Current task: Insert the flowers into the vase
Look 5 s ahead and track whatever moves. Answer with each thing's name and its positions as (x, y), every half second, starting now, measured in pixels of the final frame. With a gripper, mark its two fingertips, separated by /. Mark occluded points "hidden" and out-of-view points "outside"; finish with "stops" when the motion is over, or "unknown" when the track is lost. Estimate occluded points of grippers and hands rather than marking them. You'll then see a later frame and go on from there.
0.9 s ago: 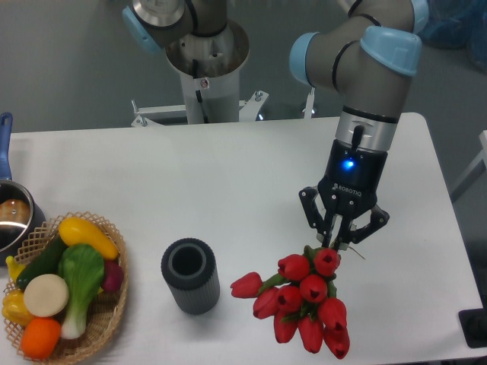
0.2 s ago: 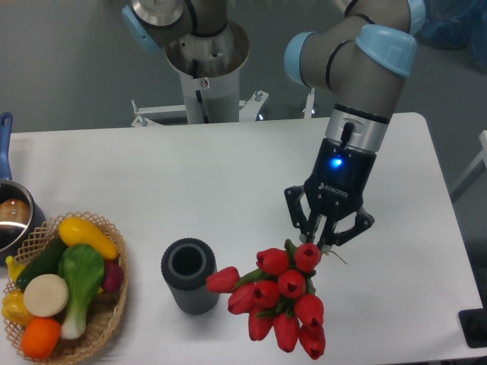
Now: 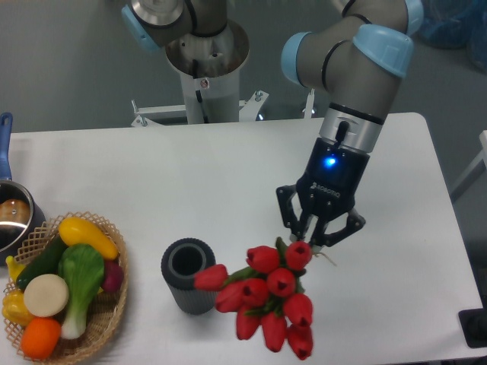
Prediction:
red tulip bouquet: (266, 291) (211, 271) (178, 230) (168, 204) (158, 191) (147, 194) (146, 204) (155, 218) (166, 231) (174, 241) (173, 242)
gripper: (305, 263)/(297, 259) (254, 264)/(246, 259) (208, 245)/(201, 238) (196, 226)/(190, 219) (175, 223)/(170, 216) (168, 226)/(163, 219) (163, 230)/(158, 223) (173, 241)/(168, 235) (186, 256)/(181, 249) stops

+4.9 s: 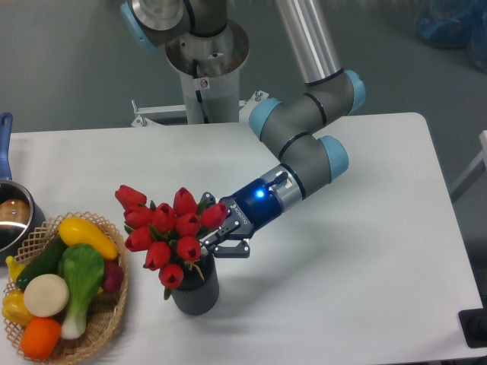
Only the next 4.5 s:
red tulip bouquet: (173, 241) (173, 244) (167, 251) (162, 257) (160, 262) (162, 258) stops
gripper: (184, 258)/(179, 250) (185, 261)/(180, 253) (186, 264)/(180, 255) (188, 266)/(180, 254) (190, 268)/(179, 251) (203, 274)/(180, 240) (211, 272)/(183, 233) (257, 245)/(223, 214) (337, 193)/(291, 176) (373, 141)/(326, 133)

